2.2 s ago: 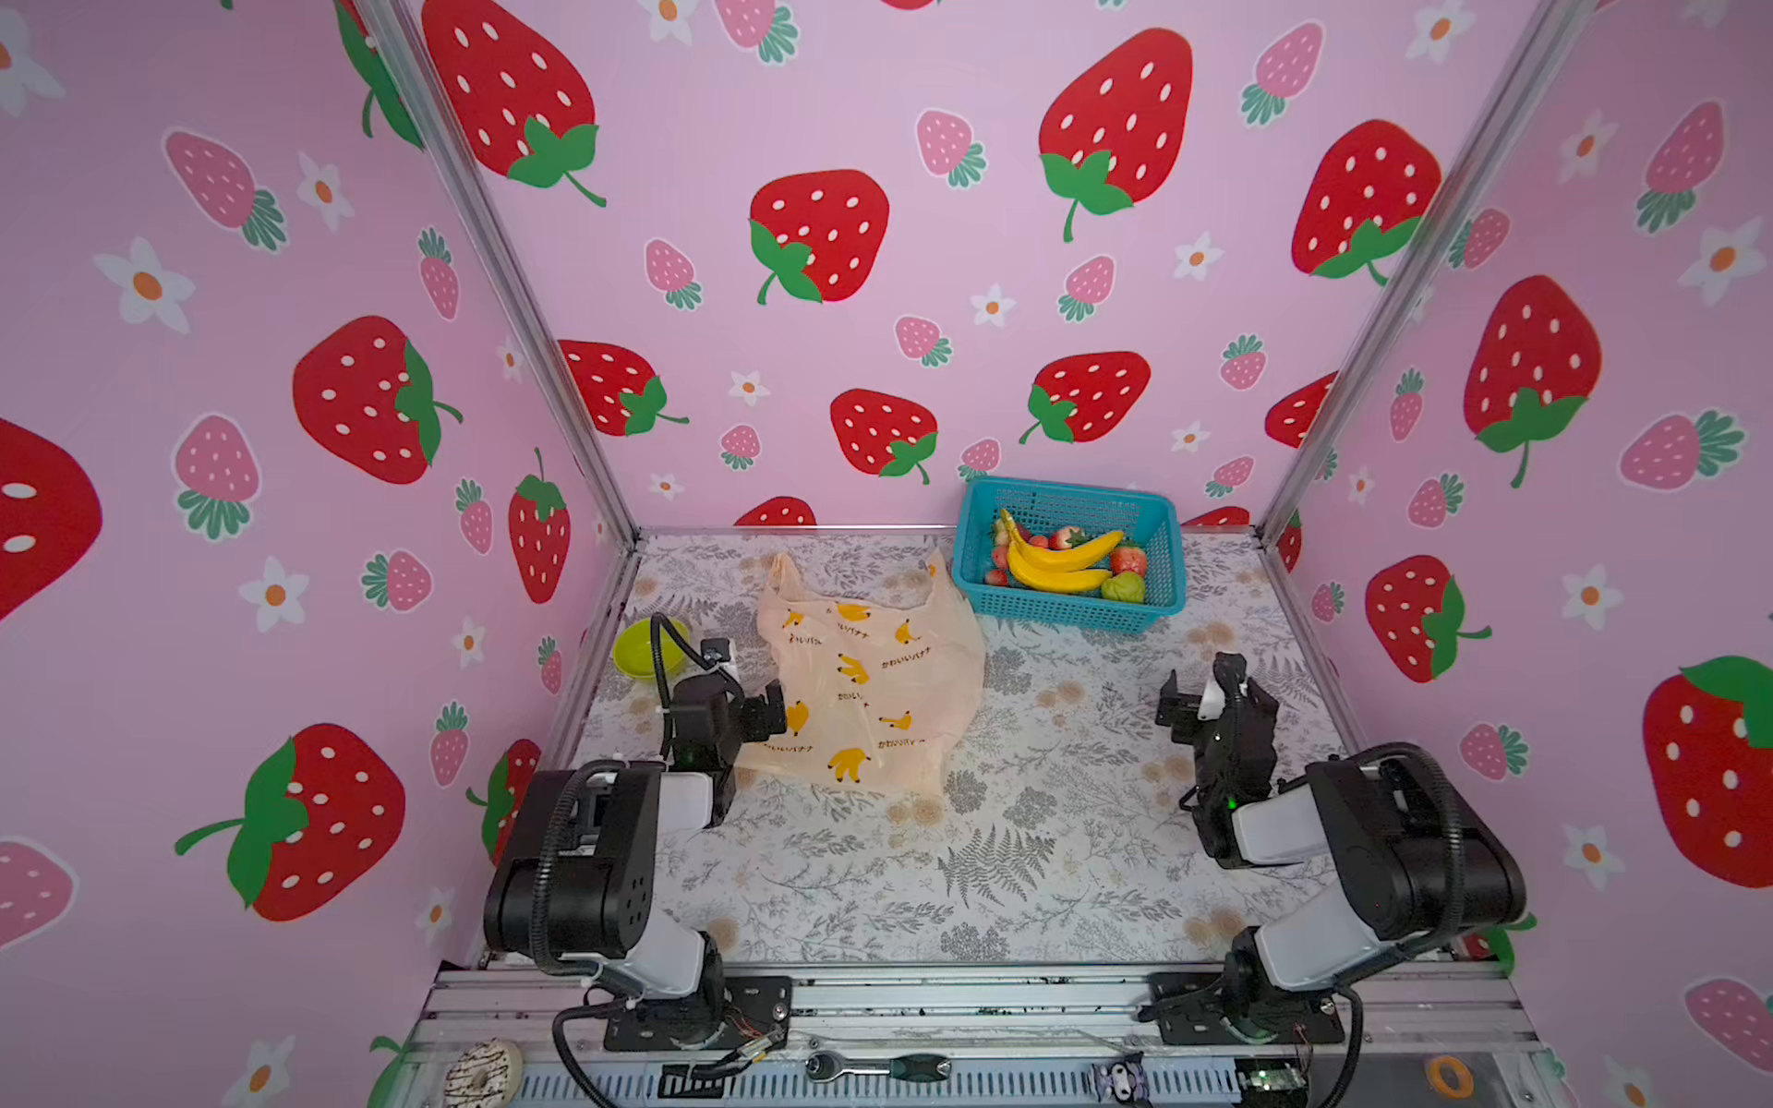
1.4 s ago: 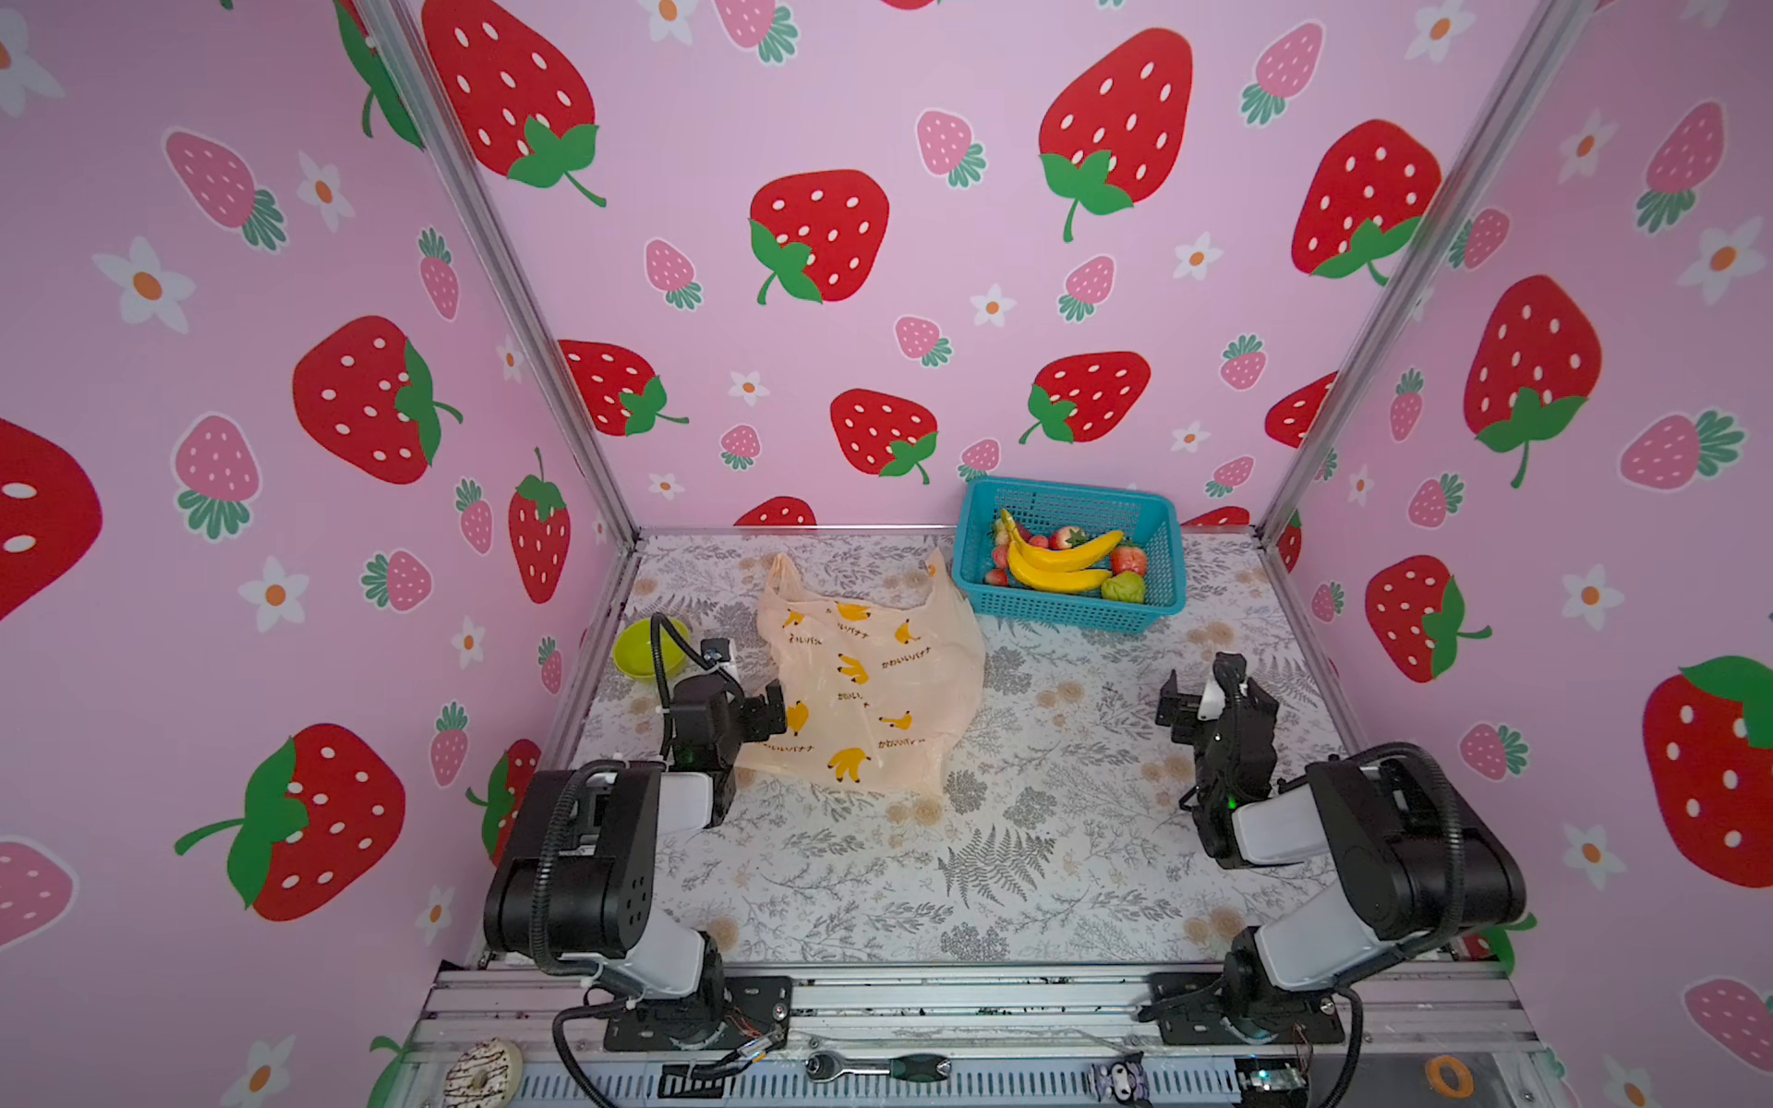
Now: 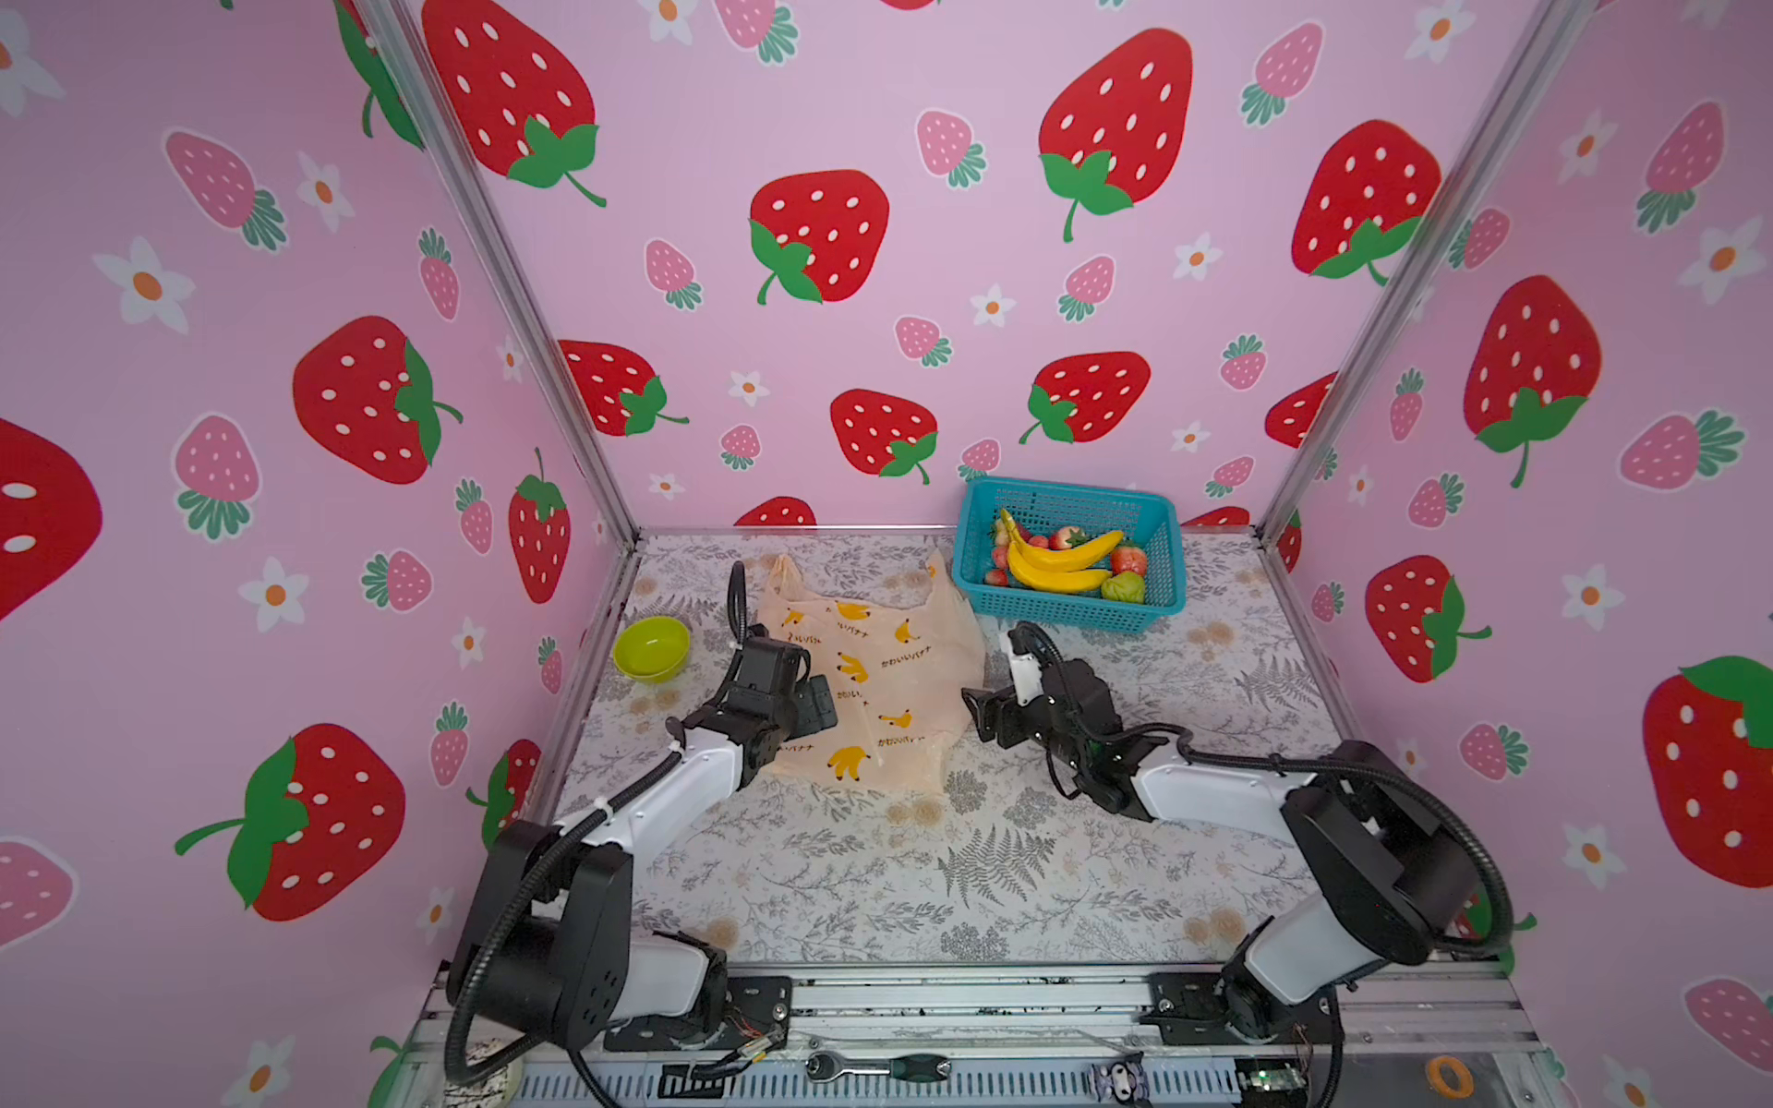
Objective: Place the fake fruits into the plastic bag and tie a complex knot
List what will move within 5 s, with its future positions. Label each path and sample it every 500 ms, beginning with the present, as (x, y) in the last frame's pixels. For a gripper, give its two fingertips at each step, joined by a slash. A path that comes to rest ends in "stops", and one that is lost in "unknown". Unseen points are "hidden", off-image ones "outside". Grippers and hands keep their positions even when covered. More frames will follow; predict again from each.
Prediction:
banana-print plastic bag: (864, 684) (851, 691) (851, 688) (850, 675) (879, 669) (911, 666) (929, 663) (948, 660) stops
robot's left gripper: (759, 713)/(819, 696) (804, 649)/(842, 640) (811, 657)/(819, 656) (826, 633)/(826, 633) (845, 628)/(845, 628) (858, 625)/(858, 625) (857, 620)/(861, 623) (857, 621)/(901, 625) (929, 680)/(974, 693) (928, 661)/(972, 673) (931, 641)/(960, 648)
robot's right gripper: (963, 687)/(1006, 674) (923, 720)/(943, 711) (911, 733)/(931, 717) (1019, 588)/(1061, 567) (1030, 630)/(1060, 599) (998, 646)/(1016, 615) (968, 631)/(968, 631) stops

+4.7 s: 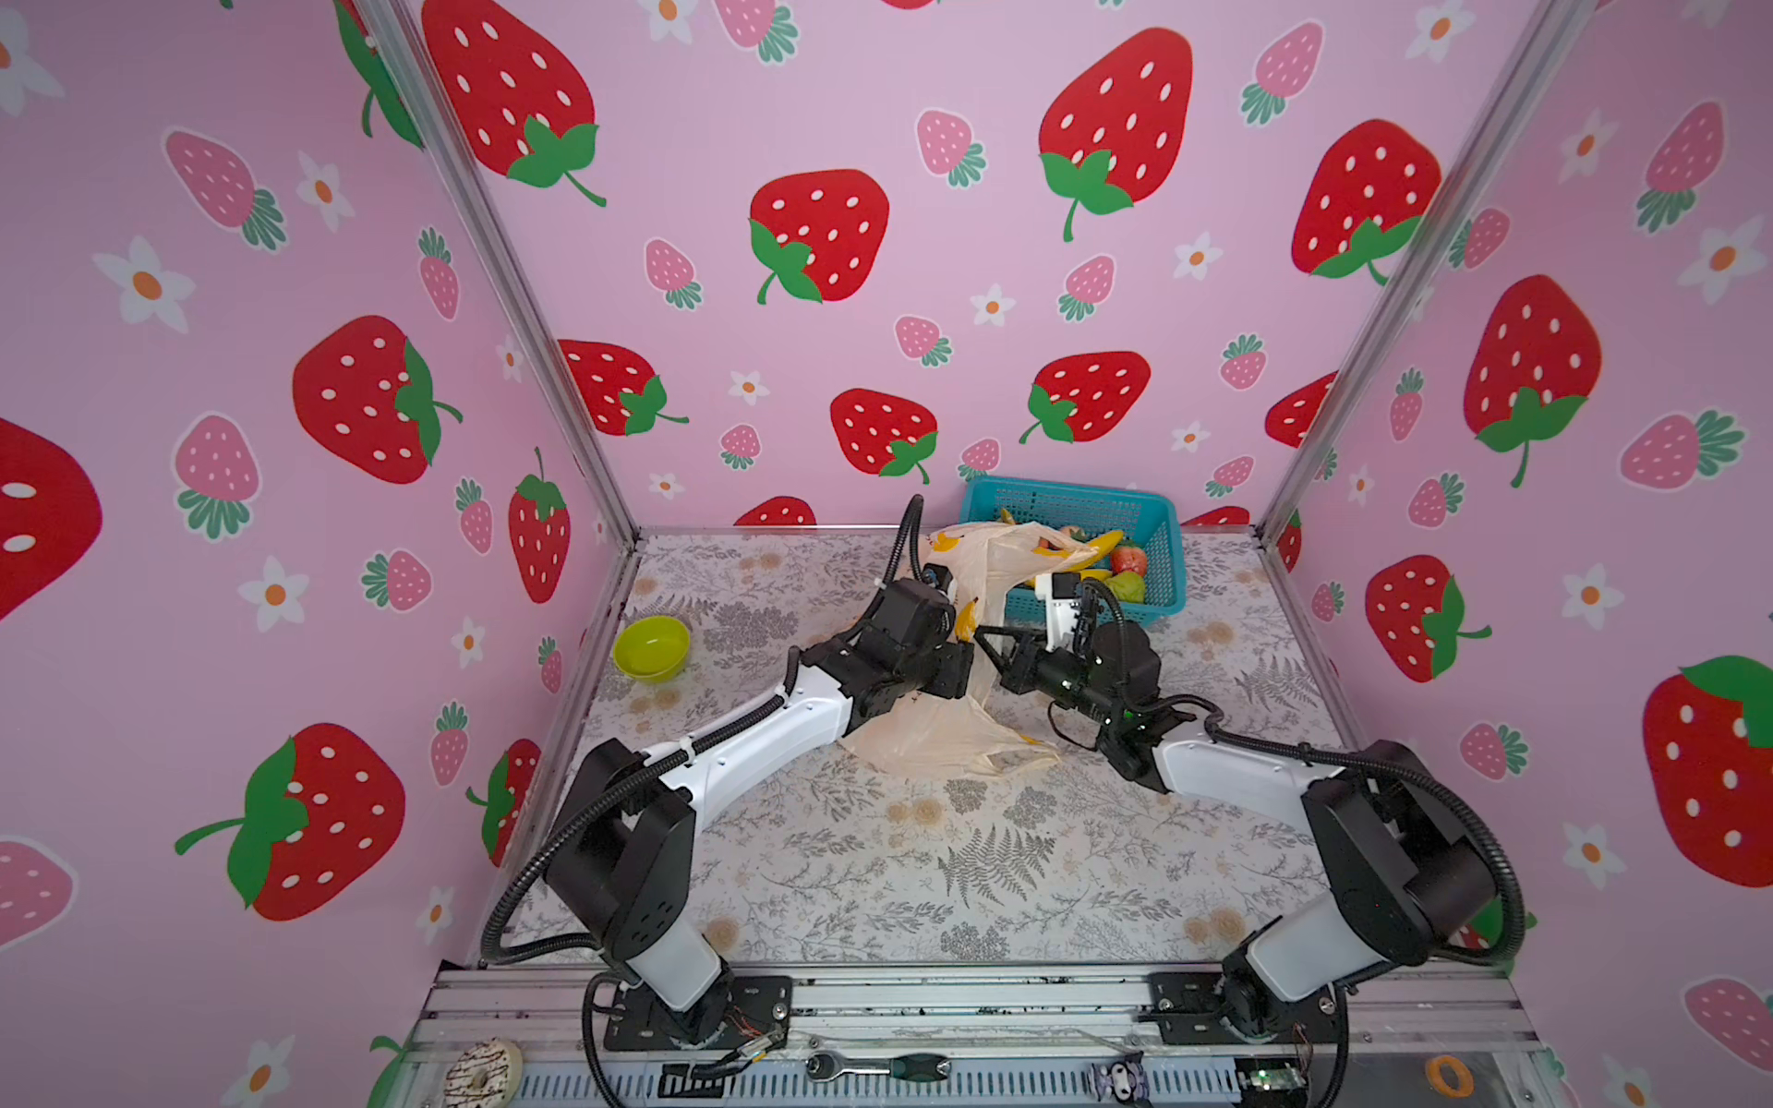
banana-print plastic bag: (956, 659) (938, 658) (924, 664) (897, 669) (853, 657) (839, 662) stops
teal plastic basket: (1069, 551) (1069, 551) (1069, 551) (1069, 551) (1069, 551) (1069, 551) (1069, 551) (1069, 551) (1069, 551) (1072, 551) (1127, 571)
yellow banana bunch: (1058, 557) (1058, 557) (1058, 557) (1058, 557) (1058, 557) (1058, 557) (1055, 557) (1055, 559) (1058, 560) (1063, 560) (1111, 584)
red fake strawberry: (1069, 537) (1069, 537) (1069, 537) (1069, 537) (1069, 537) hidden hidden hidden hidden (1069, 540) (1111, 565)
red-orange fake apple: (1130, 562) (1130, 562) (1130, 562) (1130, 562) (1130, 562) (1130, 562) (1130, 562) hidden (1130, 562) (1130, 565) (1180, 582)
green fake pear: (1125, 587) (1125, 587) (1125, 587) (1125, 587) hidden hidden hidden hidden (1125, 587) (1127, 589) (1183, 609)
robot's left gripper: (928, 648)/(971, 659) (942, 639)/(942, 639) (875, 621)/(875, 621) (872, 630)/(873, 630) (842, 612)/(843, 612) (827, 613)/(827, 613) stops
robot's right gripper: (977, 633)/(977, 633) (984, 649)/(984, 649) (1040, 649)/(1040, 649) (985, 622)/(995, 620) (1031, 616)/(1073, 607) (986, 552)/(1025, 547) (988, 595)/(1025, 587) (1034, 600)/(1071, 593) (953, 572)/(992, 550) (940, 559)/(971, 552) (1003, 610)/(1031, 605)

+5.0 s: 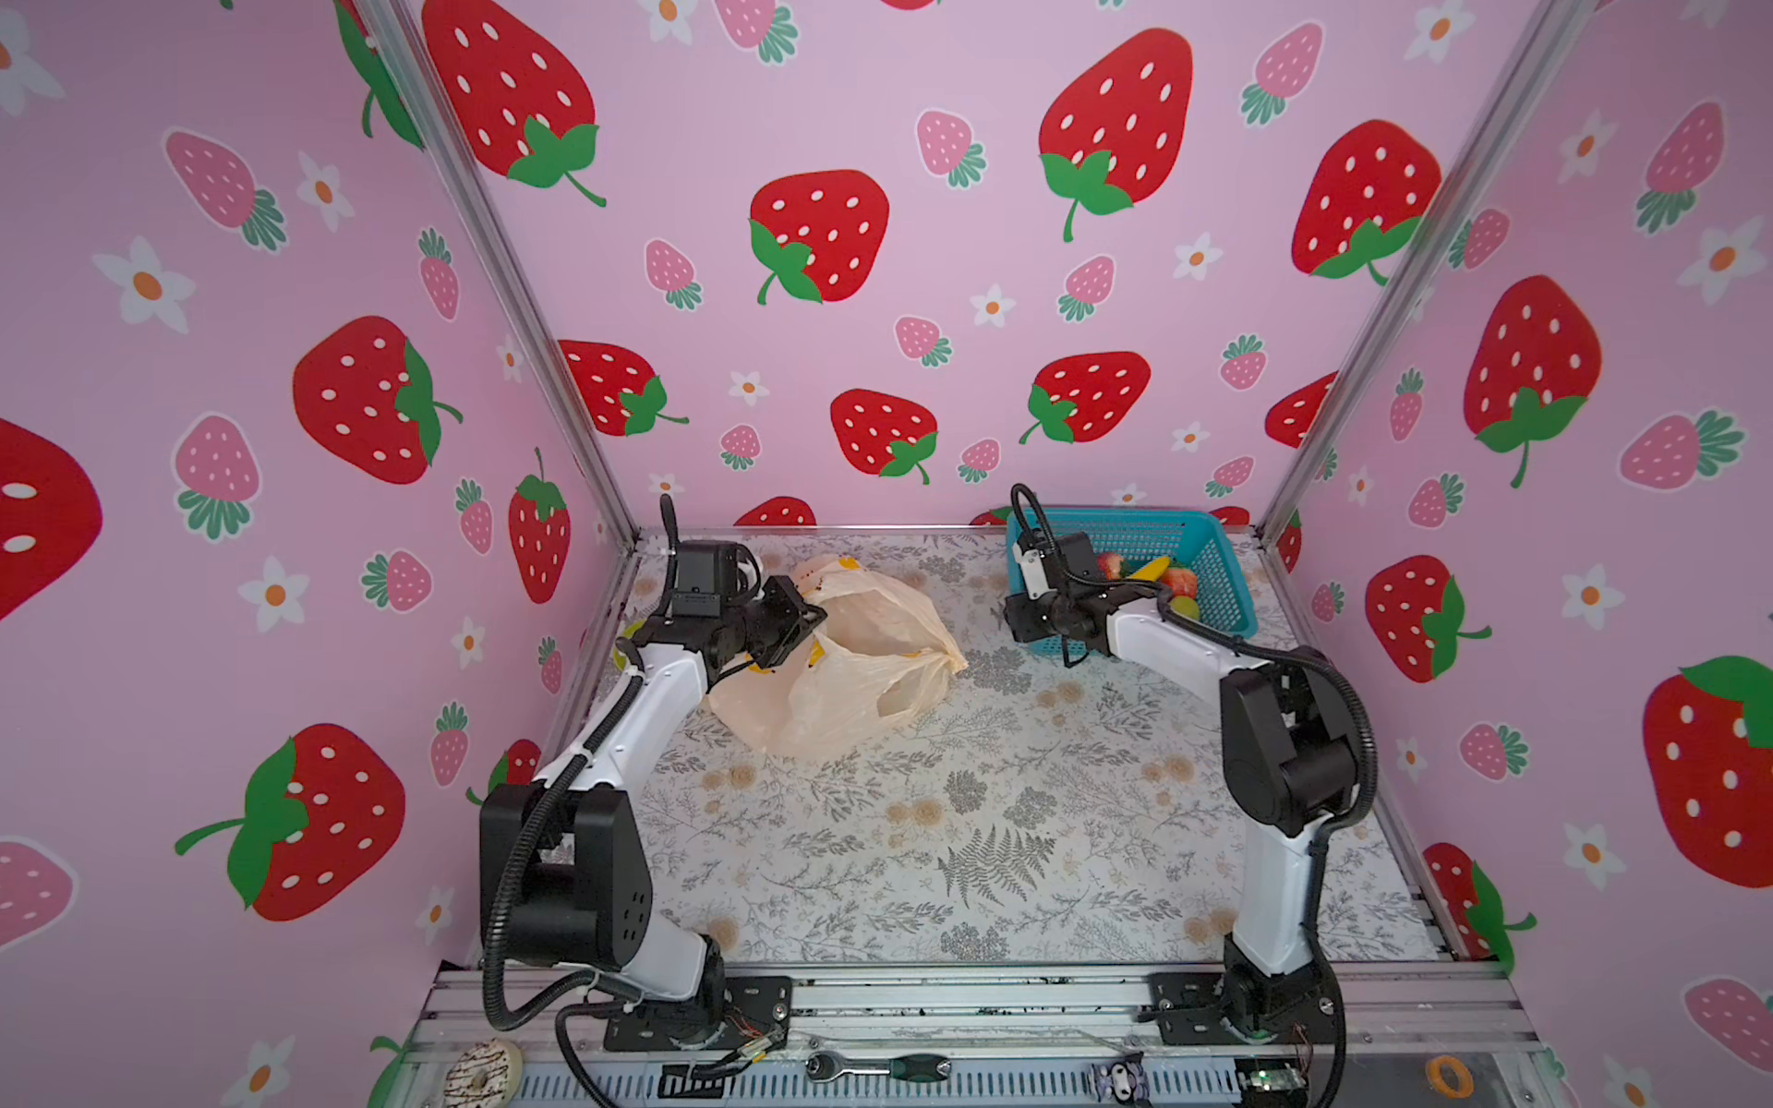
banana-print plastic bag: (839, 662) (839, 662) (842, 662) (844, 661) (854, 659) (869, 657) (884, 660) stops
yellow banana bunch: (1111, 584) (1111, 593) (1108, 598) (1111, 594) (1114, 593) (1072, 678) (1032, 734) (1005, 708) (976, 712) stops
robot's left gripper: (824, 614)/(824, 613) (827, 613)/(827, 613) (833, 615)/(834, 614) (835, 615)/(835, 615) (842, 608)/(842, 608) (848, 609)/(848, 609) (863, 606)/(863, 606) (879, 609)/(879, 609) (895, 621)/(895, 621) (901, 617)/(901, 617) (907, 628)/(907, 628)
robot's right gripper: (1003, 610)/(1031, 605) (1029, 569)/(1066, 562) (1036, 559)/(1062, 553) (1045, 553)/(1048, 552) (1068, 498)/(1073, 497) (1044, 594)/(1047, 593) (991, 708)/(990, 704) (983, 702)/(981, 697) (953, 716)/(950, 711) (932, 716)/(929, 711) (954, 648)/(955, 643)

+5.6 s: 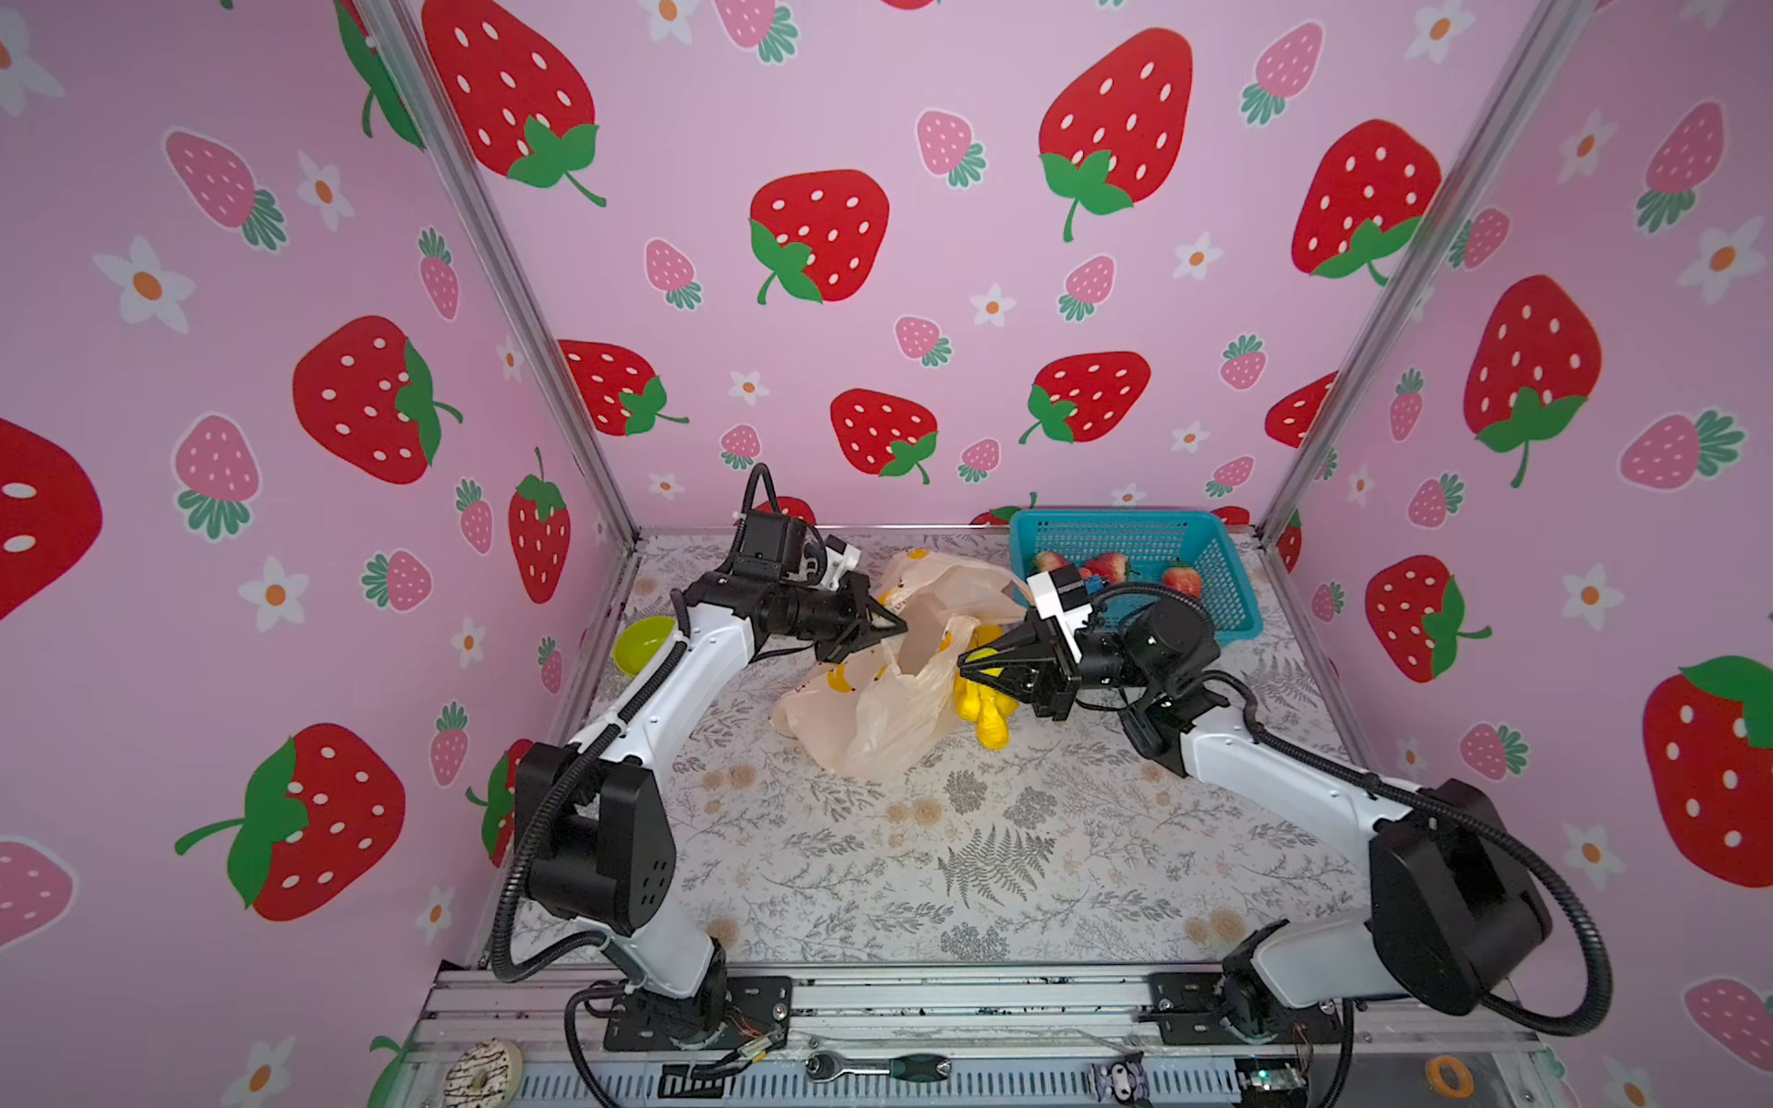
robot's left gripper: (905, 627)/(905, 627) (888, 614)/(888, 614) (891, 616)/(891, 616) (901, 622)/(902, 622) (911, 624)/(911, 624) (930, 639)/(930, 638) (926, 659)/(926, 659) (923, 664)/(923, 664) (918, 664)/(918, 664) stops
robot's right gripper: (969, 679)/(967, 674) (973, 687)/(972, 684) (967, 671)/(966, 670) (967, 678)/(966, 673) (964, 707)/(961, 702) (951, 687)/(949, 683) (941, 673)/(940, 669) (942, 676)/(942, 670) (951, 687)/(954, 665) (991, 681)/(1005, 647) (1053, 703)/(1078, 701)

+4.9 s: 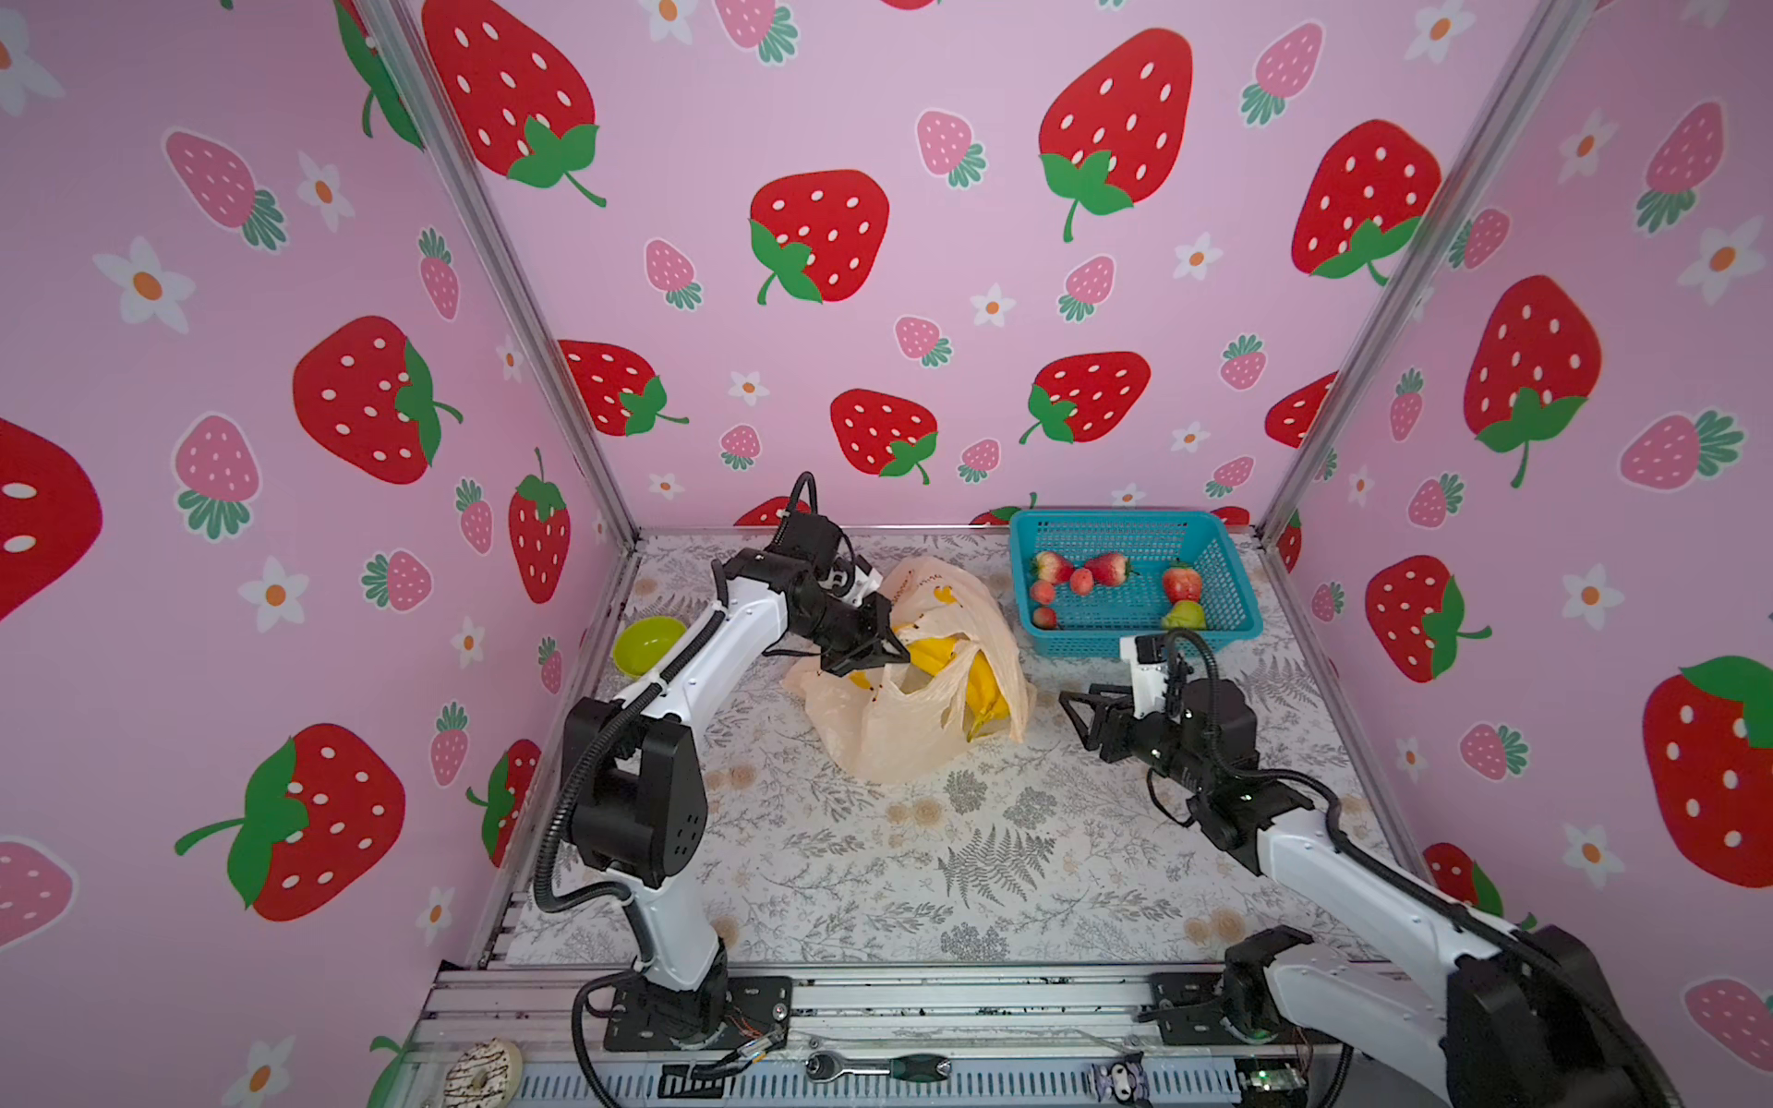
yellow banana bunch: (961, 681) (961, 681) (961, 679) (937, 676) (924, 678) (922, 689) (919, 700) stops
robot's left gripper: (909, 659)/(910, 659) (910, 655)/(910, 655) (910, 654)/(910, 654) (877, 611)/(877, 611) (886, 617)/(887, 617) (857, 596)/(858, 596) (852, 612)/(853, 612) (866, 625)/(866, 625) stops
robot's right gripper: (1060, 695)/(1085, 691) (1025, 695)/(1040, 698) (1021, 699)/(1021, 699) (1007, 635)/(1007, 635) (970, 612)/(970, 612) (1011, 596)/(1011, 596) (1013, 618)/(1013, 618) (1061, 613)/(1082, 612) (1114, 543)/(1152, 547) (1105, 548)/(1138, 562) (1100, 548)/(1129, 563)

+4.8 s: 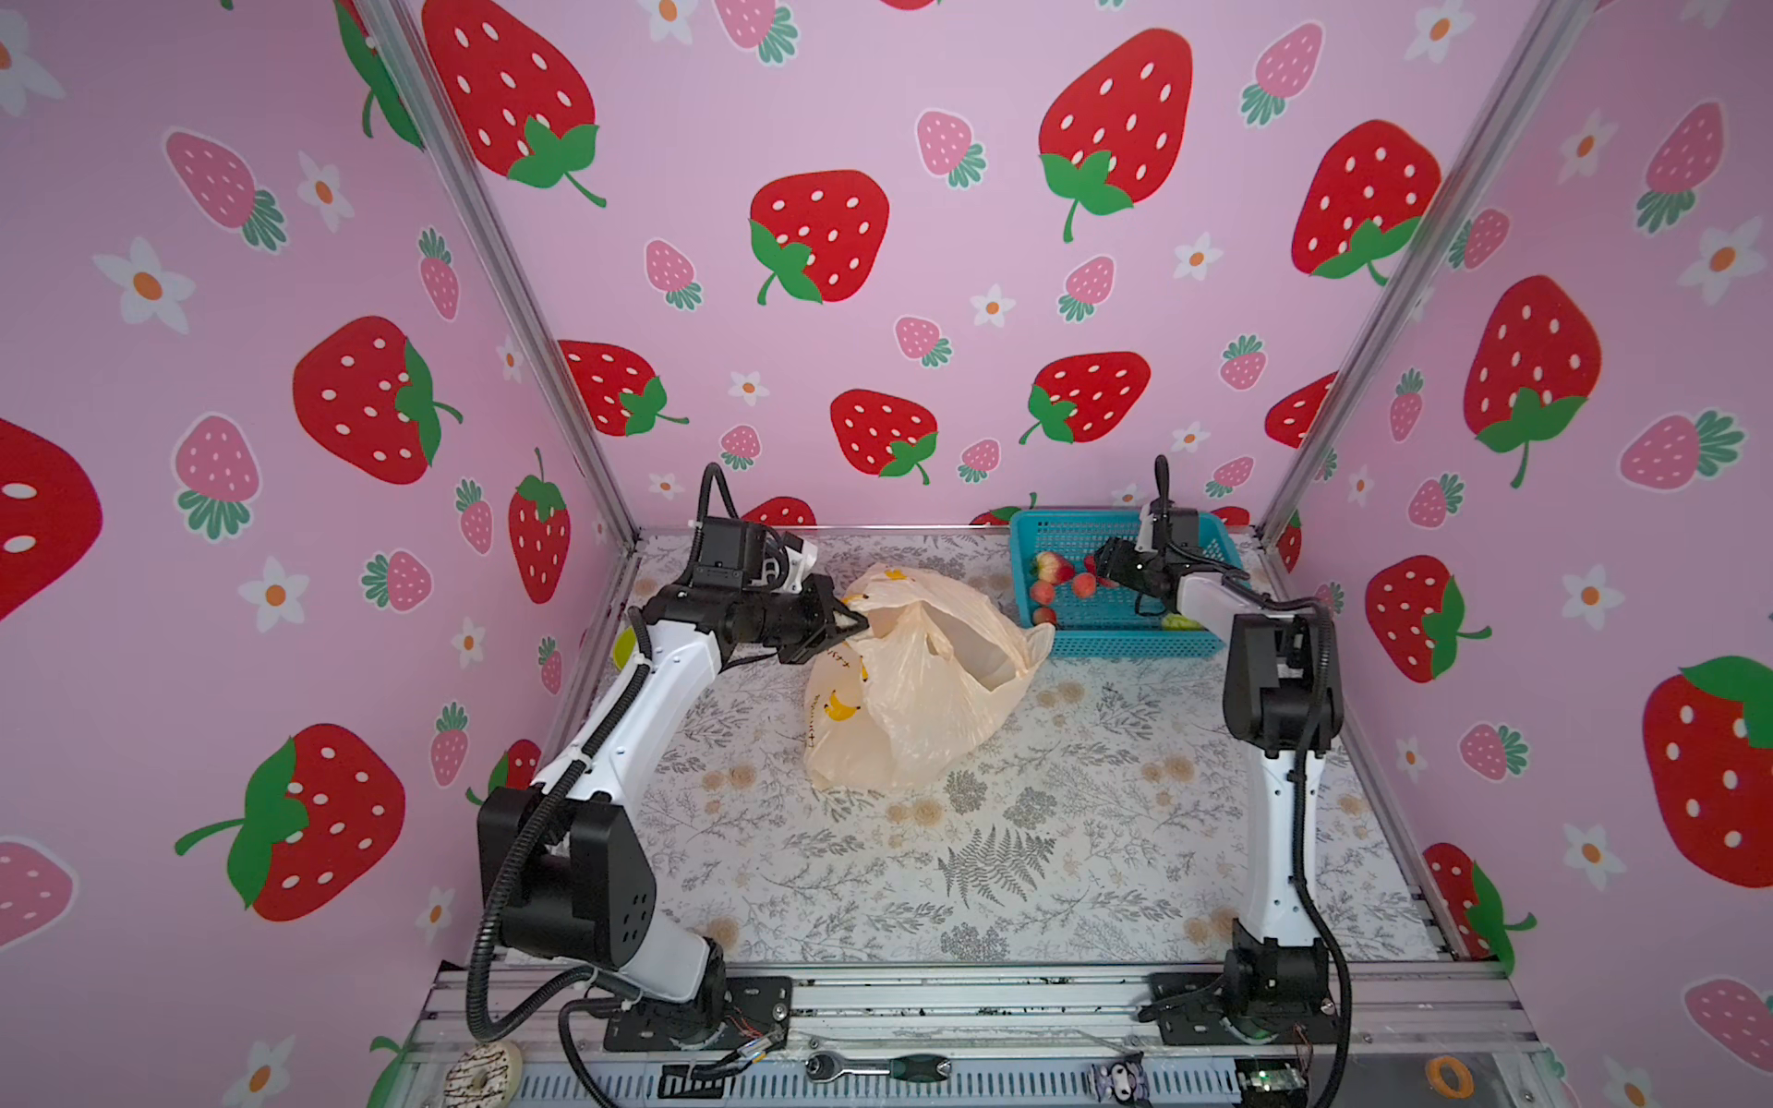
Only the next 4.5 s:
red fake strawberry: (1097, 568) (1091, 569) (1089, 565) (1070, 576) (1031, 608) (991, 641) hidden hidden (975, 673) (973, 680)
robot's right gripper: (1101, 549)/(1130, 563) (1096, 549)/(1122, 563) (1101, 549)/(1118, 557) (1116, 550)/(1133, 557) (1069, 662)/(1086, 662) (996, 656)/(1010, 652) (978, 630)/(996, 630) (948, 641)/(974, 637) (996, 651)/(1019, 639) (1083, 628)/(1111, 623)

